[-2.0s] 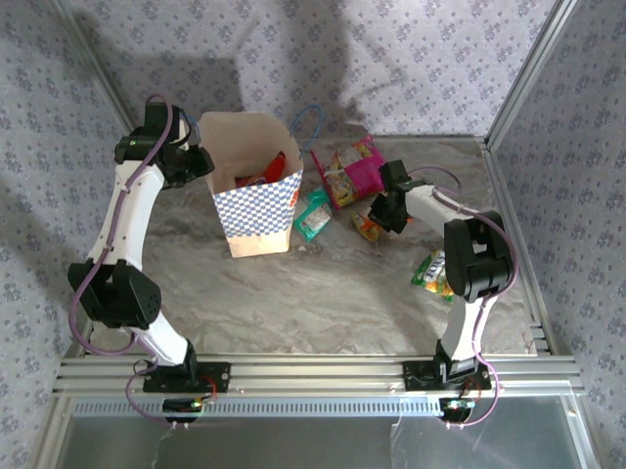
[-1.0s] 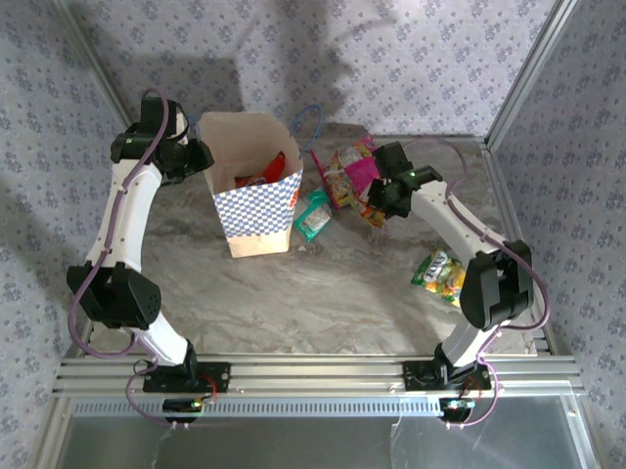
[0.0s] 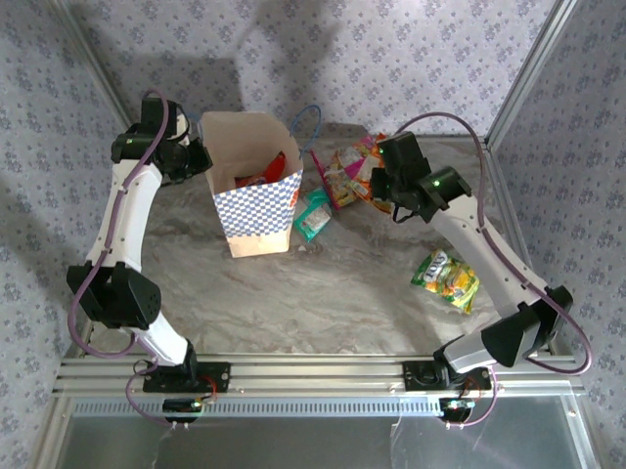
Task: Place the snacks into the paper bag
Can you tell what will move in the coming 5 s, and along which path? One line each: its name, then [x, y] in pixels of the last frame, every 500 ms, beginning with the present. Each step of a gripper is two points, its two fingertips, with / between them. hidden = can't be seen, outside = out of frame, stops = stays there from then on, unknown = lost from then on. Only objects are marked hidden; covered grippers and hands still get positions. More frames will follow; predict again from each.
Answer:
orange snack packet: [373, 175] [368, 165] [348, 158] [328, 151] [308, 146] [289, 141] [270, 136] [261, 135] [254, 136] [246, 141] [242, 157]
robot's left gripper: [204, 166]/[207, 164] [205, 167]/[207, 166] [205, 167]/[207, 166] [204, 170]/[206, 169] [204, 172]/[206, 172] [201, 173]/[203, 172] stops
robot's right gripper: [382, 182]/[385, 183] [378, 174]/[382, 174] [358, 170]/[362, 169] [337, 163]/[341, 162] [314, 153]/[318, 151] [289, 141]/[292, 139] [272, 143]/[276, 141] [263, 144]/[266, 142] [257, 145]/[260, 144] [250, 151]/[253, 150] [249, 166]/[252, 164]

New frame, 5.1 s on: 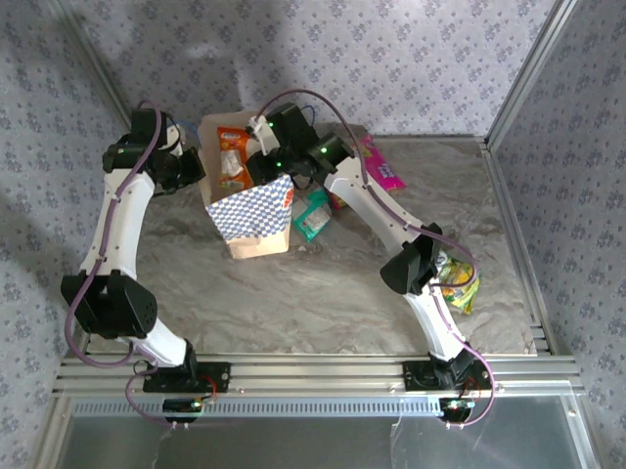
orange snack packet: [242, 160] [242, 174] [241, 200] stops
robot's right gripper: [250, 169]/[253, 168] [252, 181]/[256, 179] [250, 182]/[261, 175] [256, 180]/[267, 173] [271, 182]/[283, 174] [304, 187]/[318, 181] [319, 191]/[332, 189] [326, 191]/[348, 192] [331, 192]/[356, 196] [327, 201]/[351, 207] [319, 205]/[342, 214]

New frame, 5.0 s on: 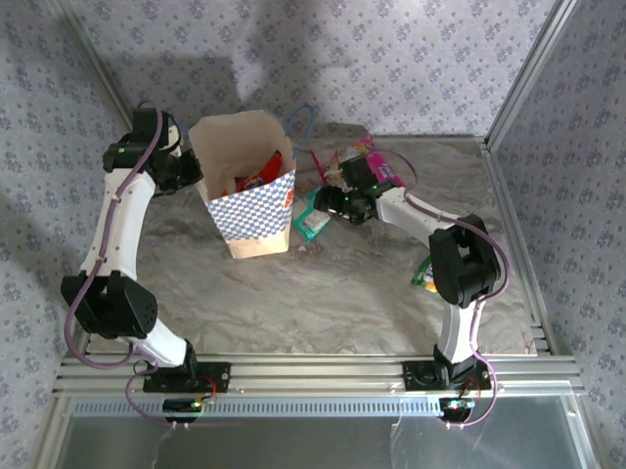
teal snack packet: [314, 214] [314, 214] [314, 214] [313, 214] [312, 213] [315, 210] [323, 201] [334, 192] [352, 181] [361, 168] [354, 152]
robot's right gripper: [319, 205]/[342, 214] [314, 206]/[336, 215] [312, 210]/[334, 218] [314, 213]/[327, 219] [315, 213]/[319, 214] [320, 213]/[323, 214] [325, 211]/[327, 211] [339, 194]/[341, 194] [359, 182]/[361, 182] [370, 173]/[372, 173] [362, 163]/[365, 162]

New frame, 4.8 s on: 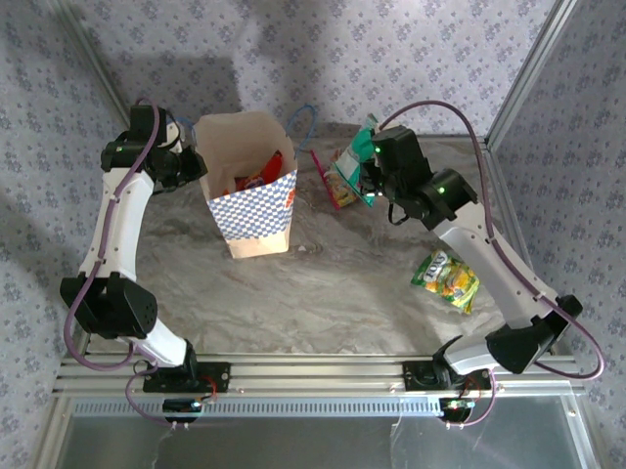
teal snack packet: [363, 160] [341, 140] [301, 132] [264, 125] [248, 133] [242, 145] [239, 157] [235, 169] [235, 174] [235, 180] [239, 191]
robot's right gripper: [370, 168]/[372, 168] [350, 151]/[352, 151] [309, 143]/[311, 142] [273, 132]/[275, 131] [258, 140]/[260, 139] [251, 148]/[252, 147] [249, 162]/[250, 162] [250, 175]/[252, 174] [251, 176]/[252, 176] [250, 182]/[251, 181] [246, 183]/[255, 179]

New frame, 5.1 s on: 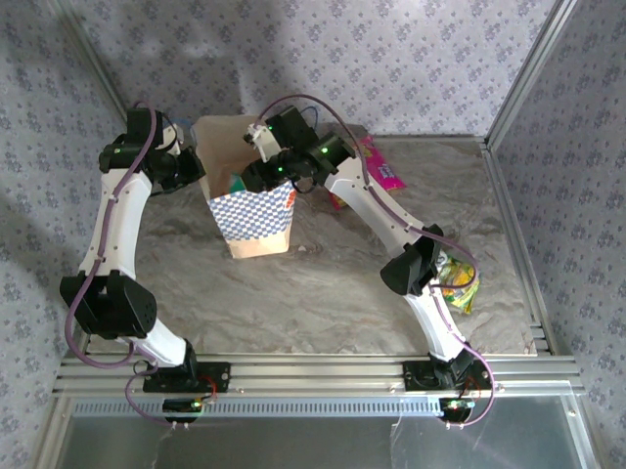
robot's right gripper: [246, 183]/[255, 179] [250, 181]/[258, 177] [253, 176]/[261, 172] [268, 180]/[277, 174] [306, 186]/[317, 182] [342, 196]/[355, 195] [375, 206]/[398, 212] [410, 224]/[433, 241] [442, 254]/[458, 279] [447, 274]/[457, 303] [439, 281]/[446, 311]

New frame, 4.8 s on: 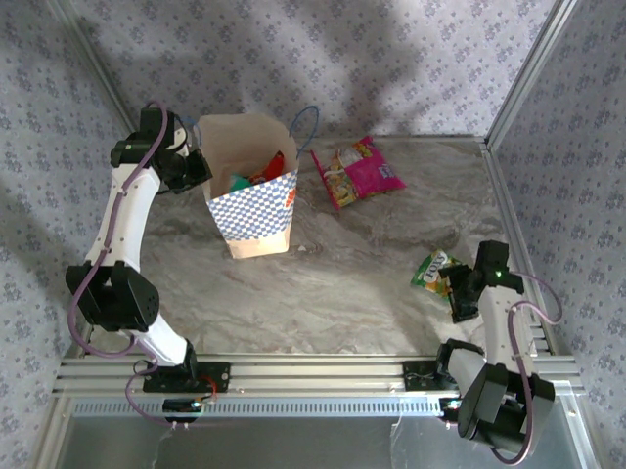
green and yellow snack packet: [446, 280] [446, 280] [445, 280] [432, 265] [419, 250] [405, 232] [384, 206] [365, 185] [342, 164] [313, 146] [288, 133]
robot's right gripper: [442, 280]/[450, 309] [438, 277]/[444, 307] [438, 278]/[443, 297] [438, 276]/[440, 281] [426, 261]/[429, 264] [409, 238]/[413, 240] [392, 213]/[396, 214] [373, 199]/[377, 199] [352, 178]/[356, 177] [324, 159]/[328, 158] [299, 145]/[302, 144]

